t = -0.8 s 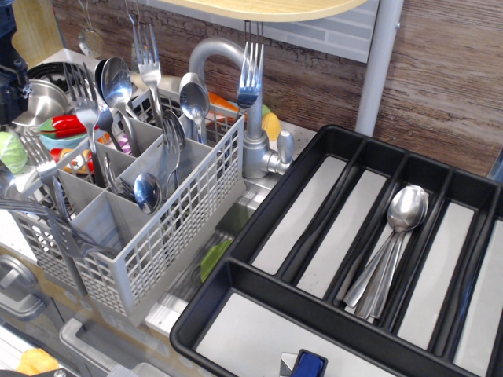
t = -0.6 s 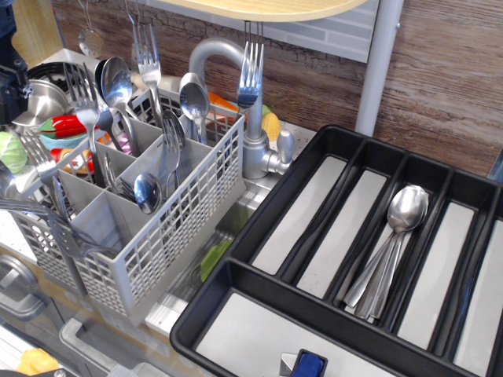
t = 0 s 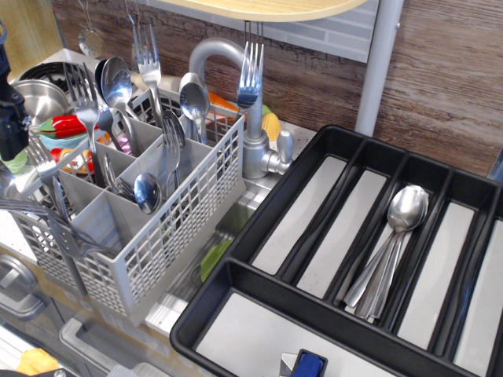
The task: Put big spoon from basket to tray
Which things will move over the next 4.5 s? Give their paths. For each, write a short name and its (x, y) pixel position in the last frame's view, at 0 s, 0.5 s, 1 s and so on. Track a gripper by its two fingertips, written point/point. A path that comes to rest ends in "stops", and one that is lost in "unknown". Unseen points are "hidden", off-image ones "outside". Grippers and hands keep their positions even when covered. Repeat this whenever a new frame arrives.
big metal spoon: (25, 212) (25, 212) (24, 213) (22, 204) (35, 148) (74, 96) (151, 71) (230, 89) (279, 135) (312, 179)
robot gripper: (4, 159)/(17, 153) (0, 169)/(3, 163) (0, 172)/(1, 168) (0, 159)/(2, 157) (3, 90)/(11, 89) outside outside outside (276, 86)/(286, 89) (292, 114)/(302, 117)

